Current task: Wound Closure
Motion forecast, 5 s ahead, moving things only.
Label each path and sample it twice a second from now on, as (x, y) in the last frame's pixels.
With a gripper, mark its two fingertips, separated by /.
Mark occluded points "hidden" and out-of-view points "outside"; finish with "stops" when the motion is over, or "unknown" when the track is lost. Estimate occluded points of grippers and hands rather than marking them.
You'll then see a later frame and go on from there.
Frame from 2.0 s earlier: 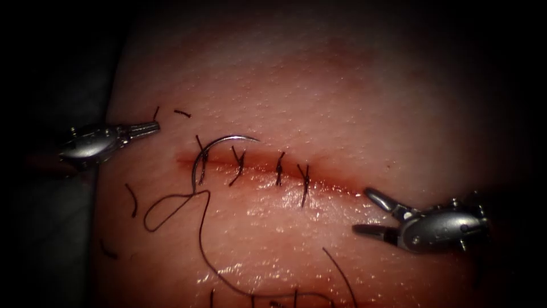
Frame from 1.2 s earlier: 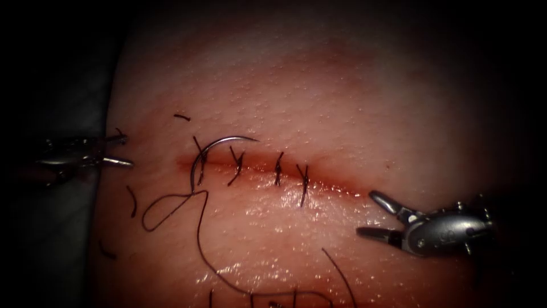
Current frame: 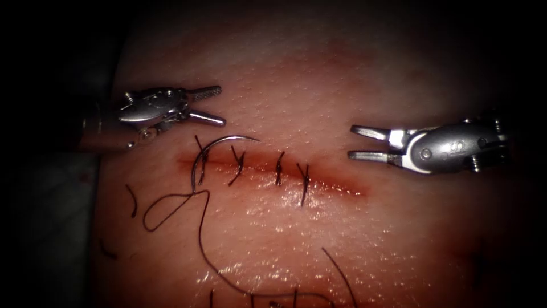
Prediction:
curved suture needle with thread: (214, 151) (214, 151) (214, 151) (213, 146) (222, 127) (251, 114) (254, 129) (261, 134) (268, 136) (282, 143) (301, 155)
left gripper: (220, 89)/(225, 123) (232, 104)/(242, 139) (242, 121)/(247, 143) (242, 133)/(242, 153) (251, 113)/(250, 121) (272, 87)/(275, 98) (270, 96)/(275, 110) (277, 101)/(283, 115) (283, 103)/(289, 116) (273, 111)/(284, 150) (255, 127)/(273, 207)
right gripper: (351, 128)/(349, 155) (346, 146)/(343, 171) (344, 157)/(342, 183) (343, 163)/(340, 187) (339, 171)/(333, 196) (302, 183)/(294, 201) (300, 157)/(287, 182) (271, 165)/(257, 188) (250, 174)/(238, 190) (262, 165)/(254, 174) (293, 144)/(289, 148)

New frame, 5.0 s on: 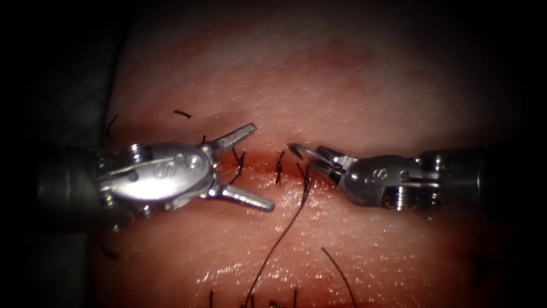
curved suture needle with thread: (301, 155) (298, 144) (287, 149) (276, 154) (271, 156) (276, 150) (270, 132) (268, 126) (268, 122) (264, 139) (256, 153)
left gripper: (255, 127)/(273, 207) (281, 89)/(315, 189) (282, 118)/(302, 180) (283, 147)/(290, 171) (283, 158)/(284, 167) (290, 150)/(291, 159) (287, 129)/(289, 138) (292, 116)/(296, 125) (297, 105)/(303, 115) (294, 116)/(301, 130) (286, 127)/(293, 141)
right gripper: (293, 144)/(289, 148) (334, 129)/(332, 135) (329, 131)/(326, 137) (324, 133)/(321, 139) (320, 129)/(314, 144) (318, 111)/(308, 158) (327, 128)/(318, 174) (330, 167)/(316, 218) (330, 205)/(312, 261) (305, 185)/(286, 232) (308, 151)/(282, 191)

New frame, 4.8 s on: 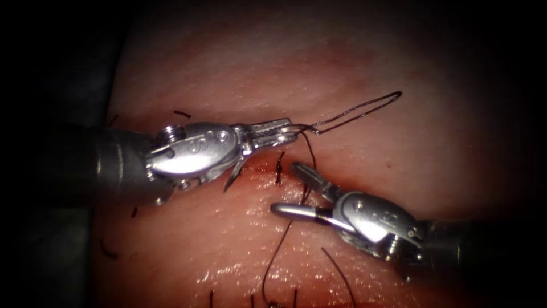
curved suture needle with thread: (260, 148) (250, 160) (251, 159) (253, 160) (253, 168) (257, 171) (273, 170) (288, 170) (290, 169) (289, 169) (279, 158)
left gripper: (290, 122)/(297, 137) (281, 133)/(288, 148) (278, 134)/(285, 149) (279, 136)/(285, 151) (277, 146)/(282, 160) (274, 151)/(280, 171) (276, 149)/(287, 182) (278, 147)/(294, 193) (284, 165)/(294, 198) (291, 183)/(293, 194) (286, 173)/(288, 178)
right gripper: (293, 166)/(271, 208) (330, 127)/(298, 166) (320, 128)/(290, 161) (303, 131)/(278, 157) (287, 132)/(270, 153) (285, 131)/(269, 149) (294, 130)/(280, 147) (302, 130)/(291, 145) (302, 129)/(292, 144) (301, 130)/(290, 145) (329, 160)/(304, 208)

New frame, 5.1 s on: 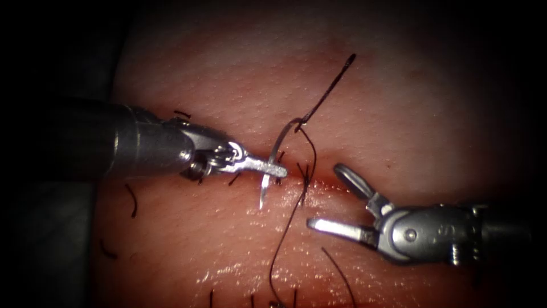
curved suture needle with thread: (277, 155) (280, 172) (279, 186) (281, 194) (337, 200) (407, 206) (418, 176) (395, 151) (360, 140) (350, 142) (339, 163)
left gripper: (285, 170)/(286, 175) (285, 186)/(286, 191) (289, 199)/(290, 204) (291, 208)/(291, 213) (287, 195)/(292, 228) (282, 176)/(293, 246) (313, 198)/(316, 225) (329, 217)/(331, 234) (325, 217)/(329, 234) (322, 225)/(323, 234) (309, 223)/(312, 242)
right gripper: (336, 167)/(308, 223) (293, 169)/(279, 202) (278, 150)/(266, 182) (271, 150)/(264, 175) (325, 158)/(320, 178) (395, 165)/(391, 181) (416, 136)/(409, 149) (395, 115)/(386, 127) (353, 107)/(345, 119) (338, 113)/(331, 126) (327, 136)/(322, 148)

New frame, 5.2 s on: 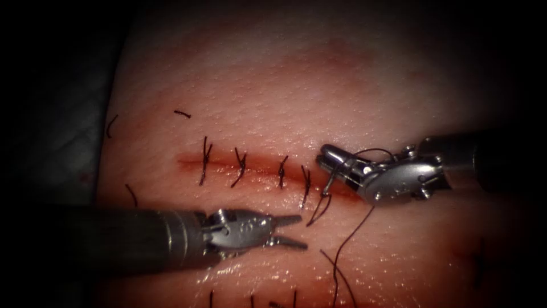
curved suture needle with thread: (332, 176) (326, 186) (334, 186) (337, 185) (354, 175) (353, 164) (343, 162) (335, 169) (327, 175) (325, 187) (324, 181)
left gripper: (302, 218)/(307, 247) (300, 213)/(306, 241) (303, 212)/(309, 240) (325, 210)/(332, 235) (334, 204)/(340, 228) (334, 211)/(340, 235) (332, 216)/(338, 240) (329, 215)/(333, 239) (326, 214)/(329, 239) (325, 217)/(327, 242) (320, 214)/(322, 239)
right gripper: (323, 148)/(317, 159) (317, 160)/(312, 171) (325, 163)/(317, 175) (324, 165)/(317, 176) (338, 155)/(332, 168) (334, 142)/(329, 155) (326, 135)/(322, 147) (318, 143)/(315, 152) (310, 151)/(307, 158) (308, 161)/(304, 168) (310, 145)/(303, 165)

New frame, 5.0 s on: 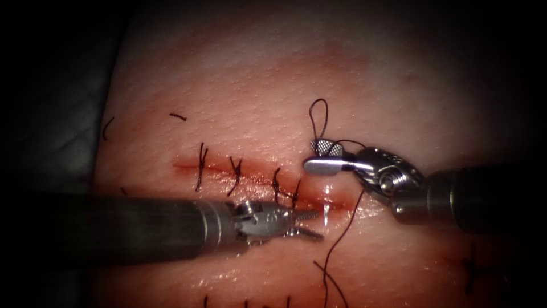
curved suture needle with thread: (324, 181) (322, 175) (328, 176) (330, 174) (330, 185) (330, 195) (334, 191) (336, 189) (338, 187) (338, 184) (337, 196)
left gripper: (320, 214)/(322, 239) (317, 215)/(320, 240) (317, 215)/(320, 240) (316, 217)/(319, 241) (314, 219)/(318, 243) (310, 218)/(309, 247) (315, 210)/(309, 248) (330, 200)/(323, 239) (343, 204)/(340, 226) (352, 210)/(350, 222) (348, 214)/(346, 226)
right gripper: (310, 145)/(303, 165) (303, 134)/(294, 157) (323, 134)/(308, 162) (328, 132)/(316, 151) (320, 149)/(314, 156) (323, 156)/(316, 171) (337, 157)/(332, 176) (345, 165)/(340, 182) (356, 171)/(353, 184) (363, 177)/(360, 190) (365, 177)/(361, 204)

